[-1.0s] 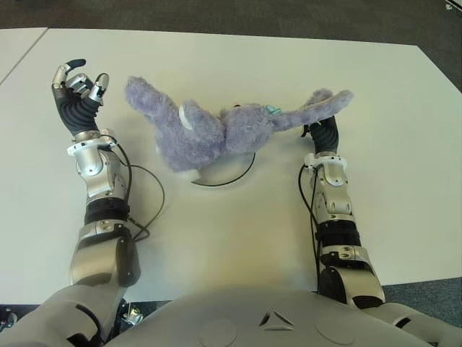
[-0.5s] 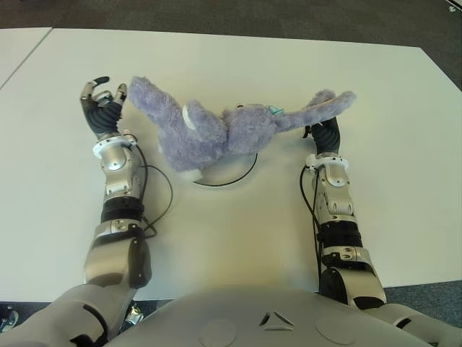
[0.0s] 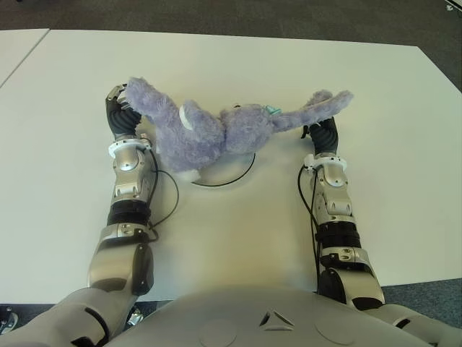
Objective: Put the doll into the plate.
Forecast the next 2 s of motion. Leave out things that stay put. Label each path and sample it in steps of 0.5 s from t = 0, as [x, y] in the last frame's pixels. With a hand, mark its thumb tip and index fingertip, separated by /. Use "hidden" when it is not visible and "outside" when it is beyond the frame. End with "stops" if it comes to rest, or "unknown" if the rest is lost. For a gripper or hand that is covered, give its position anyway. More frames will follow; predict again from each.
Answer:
purple plush bunny: [219, 129] [219, 130] [224, 134] stops
left robot hand: [141, 94]/[128, 86] [154, 101]/[142, 93] [160, 101]/[146, 86] [161, 100]/[146, 80] [158, 99]/[143, 79]

